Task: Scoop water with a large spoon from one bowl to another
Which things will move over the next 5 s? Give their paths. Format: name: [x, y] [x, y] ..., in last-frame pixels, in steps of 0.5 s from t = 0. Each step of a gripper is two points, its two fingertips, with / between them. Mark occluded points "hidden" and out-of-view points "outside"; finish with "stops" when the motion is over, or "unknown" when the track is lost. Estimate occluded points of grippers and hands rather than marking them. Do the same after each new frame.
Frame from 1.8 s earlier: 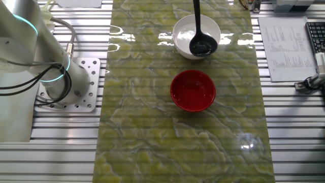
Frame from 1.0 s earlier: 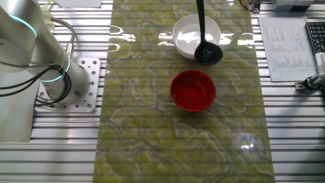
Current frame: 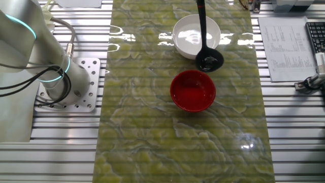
black ladle: [205, 39] [203, 39] [204, 40] [204, 40] [205, 42] [206, 46] [207, 50] [206, 51] [205, 53] [203, 54] [200, 57]
gripper: [196, 1]/outside outside [196, 0]/outside [195, 0]/outside [197, 2]/[203, 1] [198, 10]/[204, 8] [198, 15]/[204, 14] [198, 17]/[204, 15] [198, 18]/[204, 16] [194, 22]/[200, 20] [192, 24]/[198, 22]

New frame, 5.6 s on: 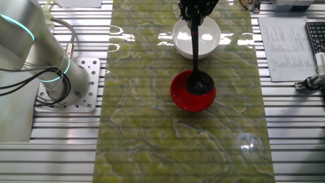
gripper: [190, 26]/[197, 25] [191, 28]/[197, 27] [190, 29]/[196, 27] [190, 28]/[196, 27] [193, 28]/[199, 27] [193, 28]/[199, 27] [192, 28]/[198, 27] [193, 28]/[198, 27] [193, 28]/[198, 27] [192, 31]/[197, 30] [191, 33]/[196, 32]

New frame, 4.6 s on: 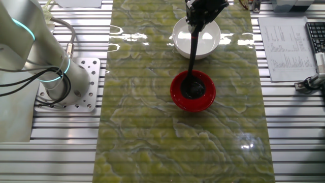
black ladle: [193, 64] [192, 64] [192, 65] [191, 64] [190, 65] [189, 66] [188, 66] stops

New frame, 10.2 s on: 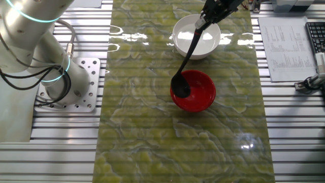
gripper: [198, 28]/[201, 29] [195, 30]/[198, 31] [198, 26]/[202, 27] [193, 29]/[197, 30] [199, 25]/[202, 26] [196, 26]/[200, 27] [195, 27]/[199, 28] [195, 28]/[199, 28] [197, 26]/[201, 27] [191, 28]/[195, 29] [195, 29]/[200, 30]

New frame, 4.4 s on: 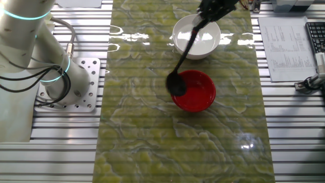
black ladle: [184, 58] [184, 58] [183, 57] [185, 54] [187, 51] [190, 48] [193, 48] [196, 49] [197, 49] [198, 49] [200, 48]
gripper: [191, 27]/[195, 28] [195, 30]/[200, 30] [193, 24]/[197, 26] [194, 25]/[199, 26] [197, 17]/[202, 18] [198, 9]/[203, 11] [197, 12]/[203, 13] [199, 12]/[205, 13] [200, 13]/[206, 14] [200, 14]/[206, 14] [203, 12]/[209, 12]

